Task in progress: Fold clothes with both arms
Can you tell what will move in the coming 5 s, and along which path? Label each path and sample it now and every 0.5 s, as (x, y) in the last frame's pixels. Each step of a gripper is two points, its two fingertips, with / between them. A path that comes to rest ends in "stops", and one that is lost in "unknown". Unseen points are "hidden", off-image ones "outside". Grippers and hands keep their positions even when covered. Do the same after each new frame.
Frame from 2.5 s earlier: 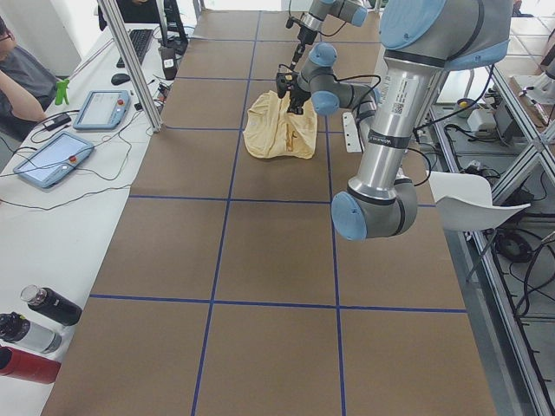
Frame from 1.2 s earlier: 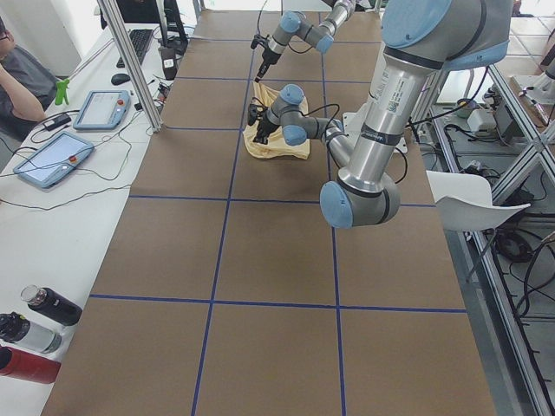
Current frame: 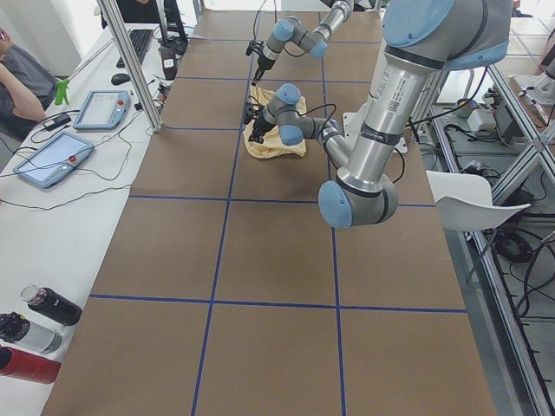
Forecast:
pale yellow shirt: (274, 125) (274, 125) (274, 125) (274, 125) (274, 125) (274, 125) (274, 125) (274, 125) (274, 125) (268, 130) (256, 140)
robot's left gripper: (250, 140)/(250, 139) (249, 144)/(250, 135) (258, 150)/(263, 133) (281, 156)/(286, 138) (296, 156)/(300, 142) (298, 156)/(300, 144) (301, 158)/(303, 147) (303, 156)/(305, 147) (304, 148)/(304, 148) (283, 152)/(283, 152) (231, 164)/(231, 164)
robot's right gripper: (254, 86)/(254, 86) (251, 88)/(254, 82) (256, 77)/(257, 67) stops

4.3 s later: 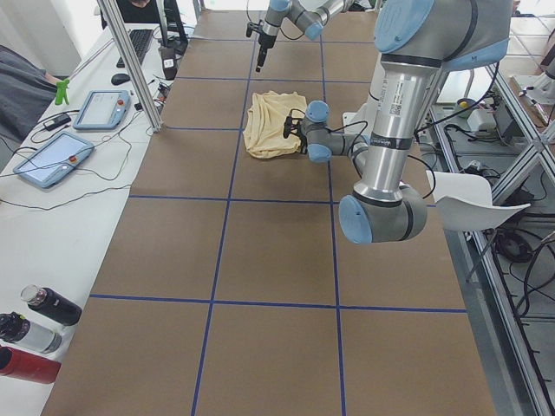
pale yellow shirt: (274, 125) (262, 135) (250, 145) (244, 150) stops
robot's left gripper: (298, 148)/(298, 148) (258, 160)/(258, 159) (205, 163)/(205, 163) (185, 162)/(189, 157) (182, 174)/(195, 160) stops
robot's right gripper: (258, 73)/(259, 63) (258, 73)/(259, 64) (258, 73)/(259, 64) (258, 75)/(260, 66) (251, 96)/(256, 87) (251, 117)/(258, 109) (256, 127)/(261, 121) (258, 128)/(262, 123) (258, 131)/(261, 125) (259, 131)/(260, 129) (262, 127)/(262, 127)

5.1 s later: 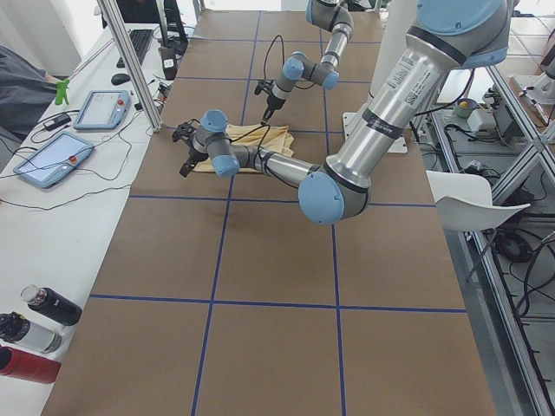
pale yellow shirt: (245, 149) (256, 135) stops
robot's left gripper: (184, 175)/(198, 161) (185, 175)/(198, 161) (185, 175)/(199, 161) (185, 175)/(199, 161) (186, 176)/(199, 162) (186, 177)/(199, 163) (186, 177)/(199, 163) (186, 177)/(199, 163) (186, 176)/(199, 162) (197, 169)/(209, 153) (241, 157)/(249, 139)
robot's right gripper: (264, 125)/(264, 125) (272, 111)/(273, 111) (276, 111)/(276, 110) (276, 115)/(278, 108) (281, 121)/(283, 113) (284, 121)/(284, 119) (283, 116)/(283, 116) (287, 104)/(287, 104) (288, 103)/(288, 102) (280, 101)/(282, 95) (277, 98)/(280, 91)

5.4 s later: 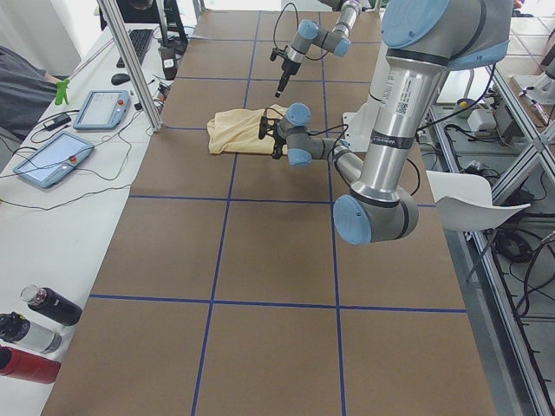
robot's left gripper: (271, 155)/(274, 137) (288, 153)/(287, 139) (292, 153)/(290, 139) (292, 153)/(291, 140) (295, 152)/(294, 139) (299, 153)/(298, 142) (298, 151)/(298, 142) (295, 150)/(295, 140) stops

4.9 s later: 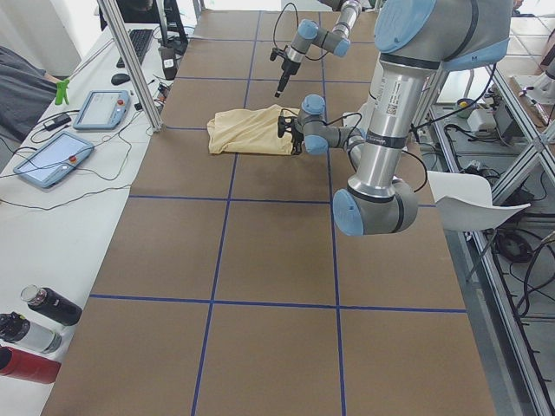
pale yellow shirt: (257, 131) (257, 131) (257, 131) (257, 131) (257, 131) (257, 131) (257, 131) (257, 131) (261, 130) (275, 126) (283, 123)
robot's left gripper: (292, 154)/(292, 142) (292, 150)/(292, 146) (292, 147)/(292, 147) (292, 146)/(292, 145) (292, 145)/(292, 145) (292, 145)/(292, 144) (292, 145)/(292, 144) (292, 146)/(292, 145) (293, 143)/(293, 143) (302, 131)/(302, 131) (324, 123)/(324, 122)
robot's right gripper: (277, 98)/(280, 90) (277, 98)/(280, 90) (277, 99)/(280, 91) (279, 105)/(284, 99) (279, 115)/(286, 109) (282, 118)/(289, 113) (282, 121)/(288, 116) (283, 120)/(285, 119) (284, 118)/(285, 118) (303, 112)/(303, 112) (321, 104)/(322, 104)

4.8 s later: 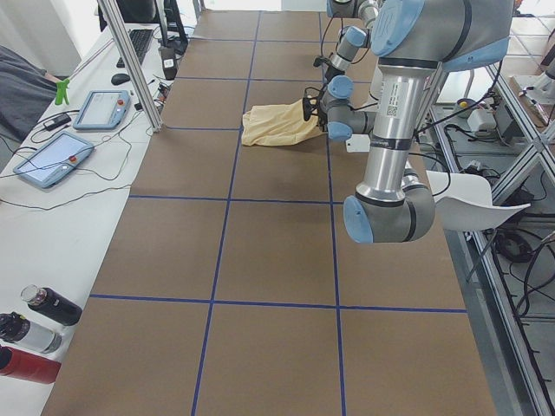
pale yellow shirt: (284, 123) (282, 124) (280, 124) (274, 124) (268, 125) (263, 126) (260, 127) stops
robot's left gripper: (319, 125)/(319, 124) (324, 120)/(323, 119) (302, 116)/(302, 116) (281, 115)/(281, 115) (267, 121)/(267, 120) (260, 129)/(260, 128) (259, 131)/(259, 130) (255, 137)/(258, 121) stops
robot's right gripper: (318, 106)/(319, 106) (318, 103)/(318, 103) (299, 99)/(300, 98) (283, 96)/(283, 96) (269, 95)/(269, 95) (257, 100)/(257, 99) (243, 104)/(244, 103) (233, 103)/(240, 97) (255, 109)/(261, 101) (271, 119)/(273, 114) (256, 121)/(256, 121)

